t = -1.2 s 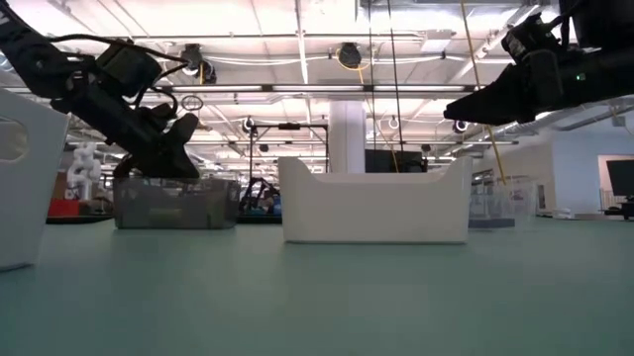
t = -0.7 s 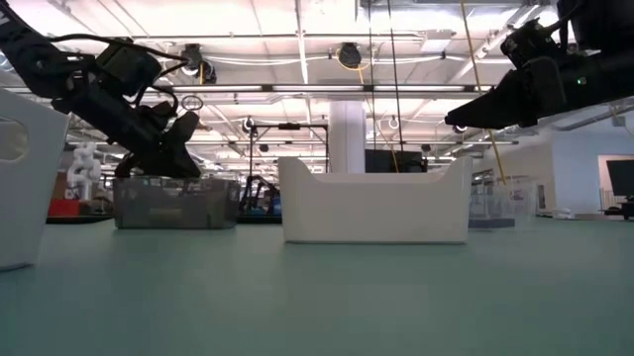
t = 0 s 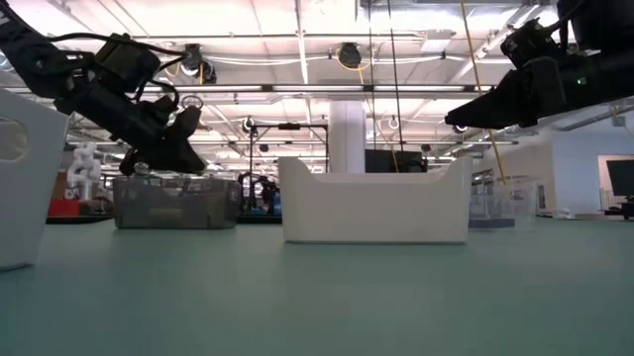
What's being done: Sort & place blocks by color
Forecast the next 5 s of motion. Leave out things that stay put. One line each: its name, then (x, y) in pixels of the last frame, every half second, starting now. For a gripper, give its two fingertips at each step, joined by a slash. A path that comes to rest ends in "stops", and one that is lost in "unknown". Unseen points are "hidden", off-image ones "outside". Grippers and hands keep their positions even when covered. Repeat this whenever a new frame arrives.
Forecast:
yellow block: (200, 171) (215, 207) stops
robot's left gripper: (200, 169)/(204, 167) (193, 170)/(215, 160) (206, 149)/(220, 148) (204, 132)/(215, 130) (203, 132)/(208, 130) (203, 132)/(209, 130) (203, 131)/(209, 129) (192, 88)/(199, 80) (168, 63)/(173, 41) (159, 82)/(165, 59) (163, 119)/(170, 106)
robot's right gripper: (450, 110)/(447, 115) (449, 110)/(447, 115) (449, 110)/(447, 115) (469, 120)/(466, 124) (475, 96)/(472, 105) (475, 80)/(478, 90) stops

